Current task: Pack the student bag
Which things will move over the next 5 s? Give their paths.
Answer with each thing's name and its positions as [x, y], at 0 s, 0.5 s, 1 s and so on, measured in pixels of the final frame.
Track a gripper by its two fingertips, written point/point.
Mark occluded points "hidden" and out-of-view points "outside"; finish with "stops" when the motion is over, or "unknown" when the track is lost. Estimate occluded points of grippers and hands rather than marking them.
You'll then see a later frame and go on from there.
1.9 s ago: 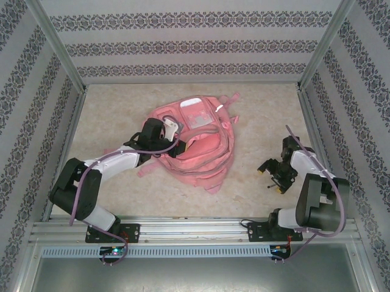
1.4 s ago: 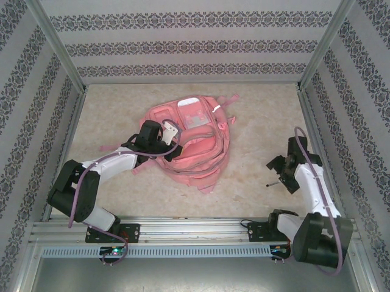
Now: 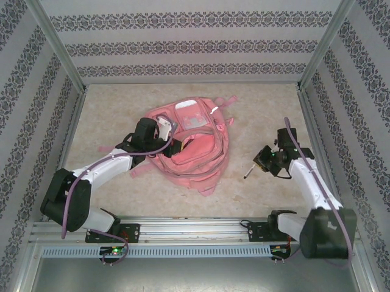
pink backpack: [188, 143] [192, 144] [194, 145] [194, 145] [191, 144] [190, 144] [190, 144] [190, 142] [191, 142] [197, 148] [181, 156]
white pen with black cap: [250, 171] [221, 153] [204, 142] [203, 143] hidden hidden hidden hidden hidden hidden hidden
robot's left gripper: [183, 144]/[183, 144] [194, 137]/[194, 137] [194, 137]/[194, 137] [195, 137]/[195, 137] [195, 136]/[195, 136] [195, 136]/[195, 136] [185, 136]/[192, 145] [177, 149]/[178, 161] [189, 155]/[189, 155] [195, 159]/[195, 159] [182, 161]/[182, 161]
robot's right gripper: [255, 162]/[256, 163] [222, 143]/[223, 145] [210, 129]/[217, 140] [214, 140]/[217, 142] [201, 133]/[202, 133] [205, 139]/[212, 140] [220, 155]/[231, 157] [217, 162]/[229, 163] [211, 167]/[220, 167] [202, 171]/[213, 168] [196, 156]/[201, 155]

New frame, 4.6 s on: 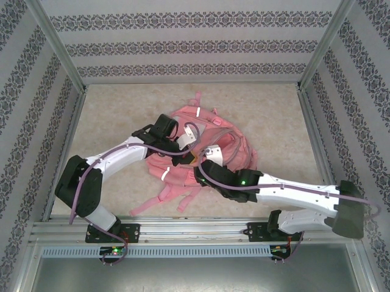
pink backpack: [199, 150] [177, 158] [180, 161] [179, 161] [178, 162] [177, 161] [175, 159] [174, 159] [177, 154] [191, 144] [204, 151]
robot's left gripper: [196, 159]/[196, 159] [182, 163]/[182, 163] [187, 165]/[187, 165] [188, 165]/[188, 165] [187, 164]/[187, 164] [183, 168]/[183, 168] [181, 163]/[181, 163] [181, 163]/[181, 163] [179, 158]/[179, 158] [166, 120]/[174, 126] [169, 151]/[177, 149]
robot's right gripper: [199, 168]/[210, 166] [194, 158]/[200, 156] [192, 168]/[200, 165] [192, 165]/[195, 164] [204, 162]/[204, 162] [228, 156]/[228, 156] [202, 165]/[211, 161] [199, 163]/[203, 162] [207, 158]/[207, 158] [192, 164]/[192, 164] [180, 169]/[180, 169]

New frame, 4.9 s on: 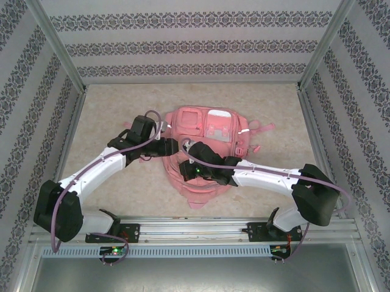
pink backpack: [204, 151] [204, 151] [201, 151] [191, 149] [192, 147] [192, 145] [192, 145] [198, 145] [196, 148] [192, 151] [189, 153]
robot's left gripper: [169, 148]/[177, 147] [176, 156]/[179, 155] [173, 150]/[173, 150] [162, 143]/[162, 143] [147, 132]/[152, 131] [159, 157]/[167, 153] [163, 157]/[163, 157] [149, 150]/[150, 150] [159, 158]/[167, 153] [158, 166]/[167, 160] [163, 163]/[163, 163]
robot's right gripper: [180, 168]/[180, 168] [181, 170]/[181, 170] [199, 174]/[199, 174] [213, 172]/[213, 172] [185, 168]/[185, 168] [183, 173]/[183, 173] [187, 176]/[187, 176] [208, 175]/[208, 175] [188, 176]/[188, 176] [180, 180]/[180, 180] [177, 186]/[179, 185]

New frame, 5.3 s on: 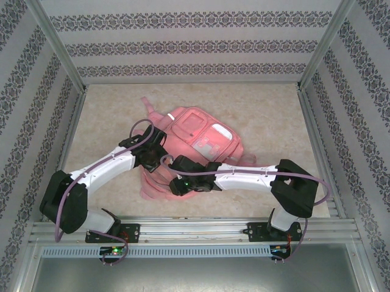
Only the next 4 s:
pink backpack: [189, 153] [189, 153] [187, 151] [184, 149] [182, 149] [183, 146] stops
robot's left gripper: [162, 160]/[162, 160] [162, 160]/[162, 160] [159, 157]/[159, 157] [154, 157]/[157, 154] [121, 134]/[145, 136] [121, 141]/[141, 144] [121, 137]/[140, 139] [121, 136]/[140, 138] unknown
robot's right gripper: [173, 188]/[178, 186] [177, 185]/[177, 185] [194, 183]/[194, 183] [205, 171]/[211, 168] [242, 146]/[267, 144] [263, 155]/[285, 157] [251, 136]/[272, 136] [254, 132]/[275, 133] unknown

